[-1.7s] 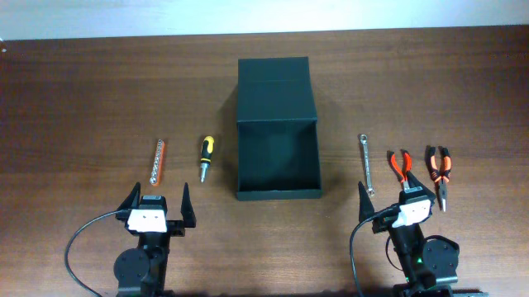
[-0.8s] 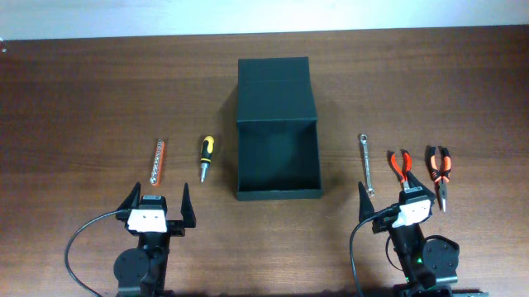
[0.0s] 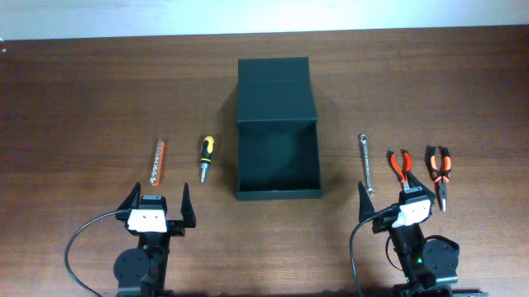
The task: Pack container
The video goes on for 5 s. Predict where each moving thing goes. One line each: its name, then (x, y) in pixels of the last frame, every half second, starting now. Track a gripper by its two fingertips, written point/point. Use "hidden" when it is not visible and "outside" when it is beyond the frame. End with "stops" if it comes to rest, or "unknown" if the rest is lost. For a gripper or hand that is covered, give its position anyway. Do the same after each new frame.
robot's right gripper: (362, 183)/(405, 173) (362, 183)/(405, 173) (375, 183)/(421, 176) (381, 146)/(428, 140) (364, 154)/(406, 153) (376, 151)/(418, 156) (366, 154)/(405, 154) (362, 153)/(399, 152) (362, 153)/(399, 151) (361, 164)/(398, 164) (348, 165)/(384, 160)

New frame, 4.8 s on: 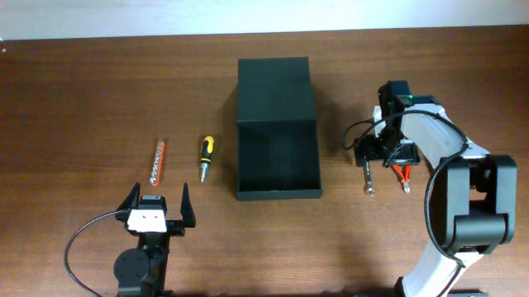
robot's right gripper: (360, 165)/(396, 164) (346, 161)/(383, 155) (347, 157)/(383, 154) (346, 155)/(383, 152) (346, 153)/(382, 151) (345, 152)/(382, 150) (345, 154)/(381, 151) (344, 152)/(380, 150) (348, 154)/(384, 152) (355, 153)/(391, 153) (354, 154)/(390, 153)

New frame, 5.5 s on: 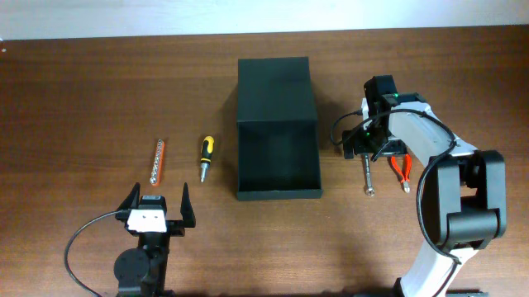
robot's right gripper: (348, 155)/(384, 153) (348, 155)/(384, 154) (348, 154)/(384, 153) (348, 159)/(384, 158) (348, 161)/(384, 159) (351, 161)/(381, 159) (356, 161)/(376, 160) (361, 160)/(371, 160) (363, 160)/(369, 160) stops

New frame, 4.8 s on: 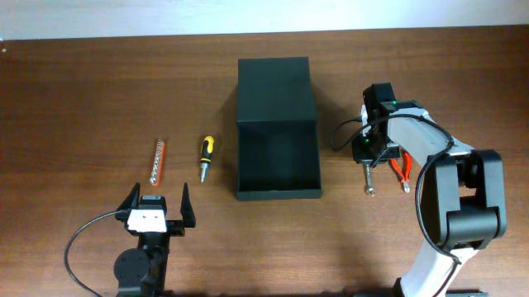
silver wrench: (366, 165) (367, 167) (369, 141) (371, 116) (343, 125) (314, 135) (286, 145) (282, 152) (279, 158) (278, 162) (278, 164)
robot's right gripper: (365, 160)/(367, 160) (365, 162)/(367, 162) (368, 146)/(369, 146) (368, 106)/(369, 106) (309, 123)/(310, 123) (288, 137)/(288, 136) (279, 143)/(280, 142) (275, 151)/(276, 150) (273, 159)/(273, 158) (271, 161)/(273, 159) (272, 163)/(274, 162)

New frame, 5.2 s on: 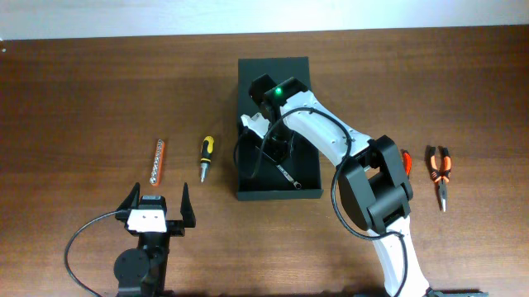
robot's right gripper: (272, 163)/(274, 161) (267, 166)/(280, 153) (311, 91)/(340, 79) (410, 80)/(458, 88) (403, 139)/(448, 146) (373, 158)/(413, 157) (372, 158)/(411, 158) (379, 158)/(418, 159) (384, 168)/(422, 169) (379, 175)/(415, 175) (378, 174)/(414, 172)

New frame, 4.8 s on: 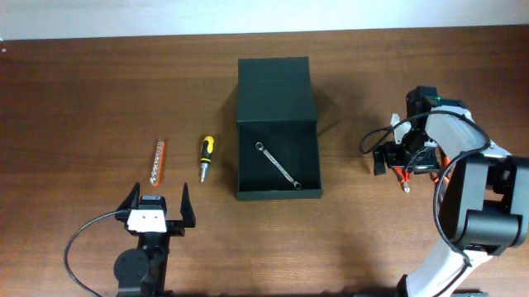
robot's right gripper: (376, 173)/(412, 172) (384, 174)/(420, 174) (383, 174)/(420, 174) (383, 174)/(419, 174) (383, 172)/(419, 173) (383, 171)/(419, 171) (383, 170)/(419, 170) (382, 174)/(418, 174) (385, 173)/(416, 173) (389, 173)/(411, 173) (391, 173)/(409, 173)

